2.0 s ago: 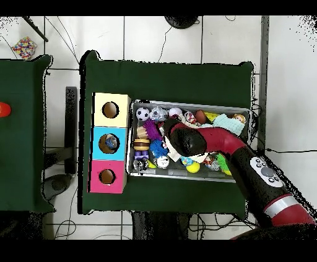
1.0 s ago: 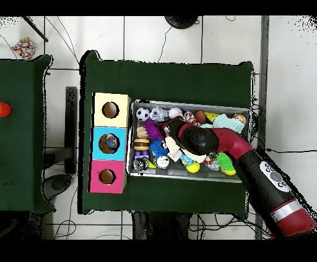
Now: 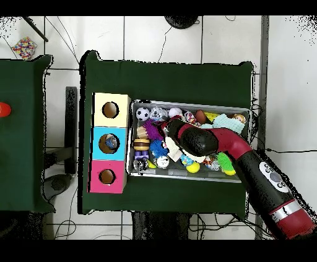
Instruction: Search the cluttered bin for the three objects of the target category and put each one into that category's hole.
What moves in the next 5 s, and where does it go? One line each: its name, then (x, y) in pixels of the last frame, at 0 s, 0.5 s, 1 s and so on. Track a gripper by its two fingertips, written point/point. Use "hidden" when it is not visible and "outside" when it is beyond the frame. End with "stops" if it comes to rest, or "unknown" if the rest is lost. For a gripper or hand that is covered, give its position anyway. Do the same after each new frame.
gripper: (156, 121)/(163, 116) (156, 121)/(163, 116) (155, 118)/(162, 113) (155, 114)/(162, 109) (154, 115)/(161, 109) (148, 116)/(155, 110) (150, 117)/(157, 110) (155, 116)/(162, 109) (161, 116)/(167, 110) (161, 117)/(168, 111) (159, 119)/(166, 113)

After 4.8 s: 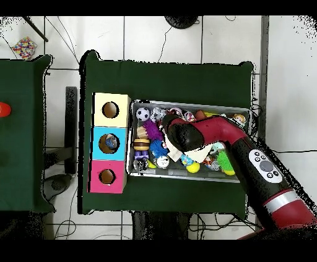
black-and-white spotted plush toy: (158, 115) (158, 115) (158, 116) (158, 116) (158, 115) (160, 113) (164, 112) (169, 114) (170, 120) (162, 131) (153, 143)
gripper: (160, 118)/(167, 112) (159, 119)/(166, 114) (156, 120)/(163, 115) (156, 119)/(162, 115) (157, 118)/(162, 114) (159, 115)/(165, 111) (163, 114)/(169, 110) (168, 117)/(174, 113) (169, 123)/(176, 118) (164, 134)/(170, 128) (156, 147)/(162, 140)

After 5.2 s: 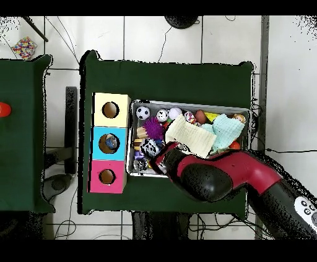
black-and-white spotted plush toy: (150, 148) (136, 150) (124, 153) (115, 155) (114, 149) (116, 146) (115, 148) (114, 150) (111, 148) stops
gripper: (152, 150)/(159, 143) (135, 152)/(142, 145) (124, 154)/(130, 147) (114, 159)/(120, 152) (114, 152)/(120, 145) (118, 149)/(125, 143) (116, 152)/(123, 145) (113, 155)/(120, 148) (110, 152)/(117, 145) (107, 151)/(113, 144) (109, 152)/(115, 146)

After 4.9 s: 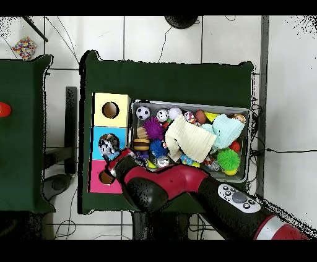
black-and-white spotted plush toy: (108, 148) (111, 148) (114, 146) (115, 145) (113, 145) (112, 146) (111, 147) stops
gripper: (109, 152)/(115, 146) (112, 152)/(118, 146) (115, 148)/(121, 142) (119, 146)/(125, 141) (115, 149)/(122, 143) (112, 150)/(119, 144) (111, 151)/(117, 145) (110, 150)/(117, 145) (109, 151)/(116, 145) stops

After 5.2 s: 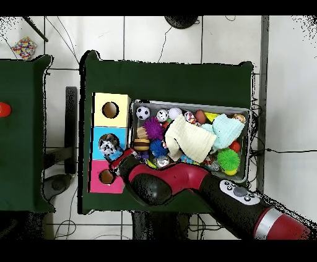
gripper: (109, 154)/(117, 146) (116, 156)/(123, 149) (119, 154)/(126, 147) (128, 153)/(135, 146) (136, 143)/(144, 136) (143, 135)/(150, 128) (151, 130)/(158, 123) (168, 125)/(175, 117) (193, 124)/(201, 117) (203, 113)/(211, 105) (201, 105)/(209, 97)

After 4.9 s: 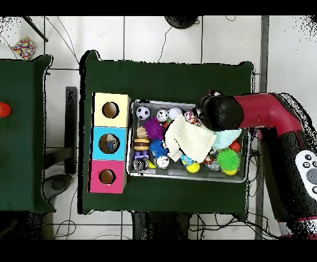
gripper: (201, 107)/(209, 99) (202, 95)/(209, 86) (204, 96)/(211, 87) (210, 101)/(216, 93) (214, 110)/(221, 102) (216, 118)/(222, 111) (218, 123)/(225, 116) (219, 126)/(225, 119) (221, 130)/(228, 123) (220, 134)/(226, 127) (219, 134)/(225, 127)

